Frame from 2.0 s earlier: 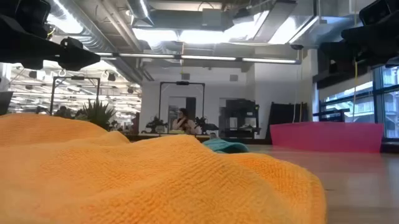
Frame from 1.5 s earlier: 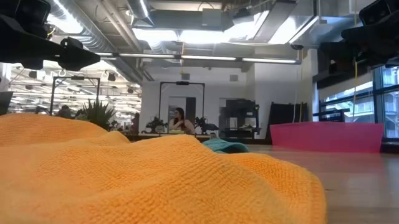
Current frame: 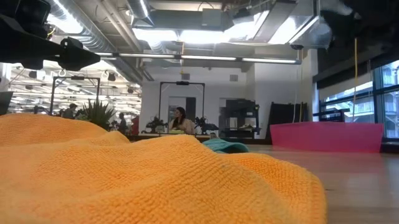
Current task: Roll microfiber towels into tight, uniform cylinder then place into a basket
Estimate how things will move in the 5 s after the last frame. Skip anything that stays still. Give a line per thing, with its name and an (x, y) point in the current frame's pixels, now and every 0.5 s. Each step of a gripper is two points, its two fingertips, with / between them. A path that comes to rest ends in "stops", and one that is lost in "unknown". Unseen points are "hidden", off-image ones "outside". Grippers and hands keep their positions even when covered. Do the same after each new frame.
robot's left gripper: (98, 59)/(61, 51) (98, 59)/(61, 51) (98, 59)/(61, 51) (110, 26)/(90, 15) (113, 34)/(98, 27) (107, 44)/(97, 25) (109, 45)/(106, 30) (112, 39)/(115, 22) (114, 36)/(113, 26) (119, 40)/(119, 36) (120, 39)/(119, 35)
robot's right gripper: outside/(325, 4) outside outside outside (292, 16)/(292, 16) (275, 23)/(275, 23) (273, 23)/(273, 23) (271, 19)/(271, 19) (271, 19)/(271, 19) (250, 52)/(250, 52) (230, 89)/(230, 90)

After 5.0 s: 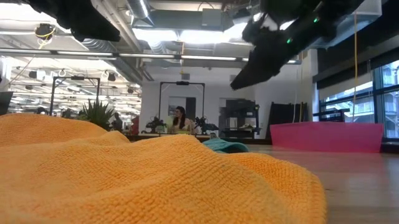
teal microfiber towel: (213, 147) (213, 147) (213, 147) (213, 147) (213, 147) (213, 147) (213, 147) (213, 147) (212, 142) (209, 138) (211, 142)
robot's right gripper: (230, 89)/(230, 90) (205, 118)/(206, 116) (201, 134)/(204, 132) (203, 139)/(206, 137) (205, 141)/(206, 139) (208, 143)/(209, 141) (207, 143)/(209, 141) (208, 144)/(208, 143) (199, 126)/(200, 126) (198, 118)/(198, 118) (197, 123)/(198, 123)

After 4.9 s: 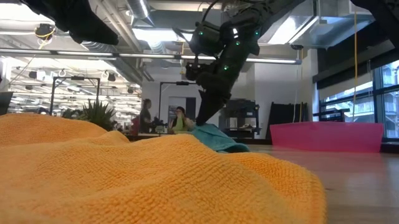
teal microfiber towel: (210, 141) (214, 147) (214, 147) (214, 147) (214, 147) (214, 147) (214, 147) (214, 146) (217, 142) (222, 139) (224, 143)
robot's left gripper: (118, 43)/(117, 39) (118, 43)/(117, 39) (118, 43)/(117, 38) (118, 43)/(117, 38) (118, 43)/(117, 38) (118, 43)/(117, 38) (118, 43)/(117, 38) (118, 43)/(117, 38) (117, 44)/(116, 40) (118, 59)/(117, 55) (119, 68)/(119, 66)
robot's right gripper: (198, 123)/(198, 123) (198, 131)/(200, 131) (201, 137)/(202, 136) (202, 147)/(203, 146) (203, 147)/(204, 146) (199, 137)/(202, 136) (206, 143)/(209, 142) (206, 142)/(206, 142) (209, 120)/(209, 120) (224, 112)/(224, 112) (237, 122)/(238, 122)

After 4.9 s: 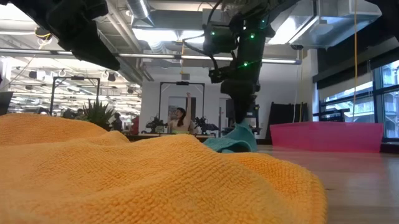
teal microfiber towel: (224, 142) (223, 144) (221, 145) (221, 146) (221, 146) (221, 146) (221, 146) (212, 143) (198, 136) (197, 128) (196, 120)
robot's left gripper: (119, 69)/(119, 66) (119, 69)/(119, 66) (140, 73)/(139, 71) (165, 106)/(164, 105) (190, 133)/(189, 133) (185, 138)/(184, 139) (184, 144)/(182, 145) (182, 136)/(182, 136) (181, 104)/(181, 104) (175, 73)/(175, 73) (179, 67)/(179, 67)
robot's right gripper: (238, 122)/(238, 122) (233, 121)/(236, 120) (234, 75)/(236, 75) (240, 39)/(241, 42) (241, 38)/(242, 41) (244, 40)/(244, 43) (244, 40)/(244, 43) (245, 40)/(245, 43) (241, 67)/(240, 71) (243, 85)/(239, 91) (233, 91)/(232, 97)

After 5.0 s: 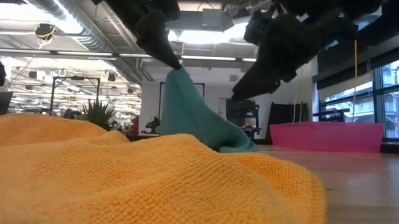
teal microfiber towel: (196, 120) (197, 119) (198, 119) (198, 117) (197, 115) (197, 115) (198, 115) (199, 114) (201, 110) (201, 95) (201, 84)
robot's left gripper: (179, 67)/(179, 67) (182, 65)/(182, 65) (185, 62)/(185, 62) (184, 62)/(184, 62) (190, 55)/(190, 55) (188, 54)/(188, 54) (189, 53)/(189, 53) (189, 52)/(189, 52) (179, 45)/(179, 45) (162, 22)/(162, 22) (157, 29)/(157, 29)
robot's right gripper: (233, 91)/(232, 97) (208, 98)/(211, 100) (204, 103)/(209, 103) (203, 101)/(210, 102) (204, 110)/(212, 112) (204, 108)/(213, 113) (208, 114)/(218, 120) (212, 131)/(217, 133) (226, 97)/(226, 97) (241, 34)/(241, 34) (244, 40)/(244, 40)

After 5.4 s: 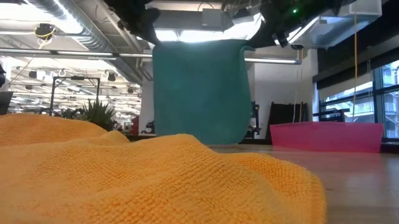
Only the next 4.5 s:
teal microfiber towel: (201, 92) (208, 91) (200, 103) (194, 114) (193, 122) (193, 128) (194, 131) (195, 135) (197, 139) (196, 144)
robot's left gripper: (160, 45)/(160, 45) (167, 44)/(167, 44) (154, 65)/(154, 65) (143, 75)/(143, 75) (111, 97)/(111, 97) (115, 100)/(115, 100) (127, 104)/(127, 104) (131, 121)/(131, 121) (137, 127)/(137, 127) (137, 129)/(138, 129)
robot's right gripper: (245, 48)/(245, 48) (247, 41)/(247, 41) (243, 69)/(243, 69) (250, 85)/(250, 85) (267, 109)/(266, 109) (259, 117)/(259, 117) (250, 122)/(250, 122) (243, 126)/(243, 126) (240, 124)/(240, 124) (237, 123)/(238, 121)

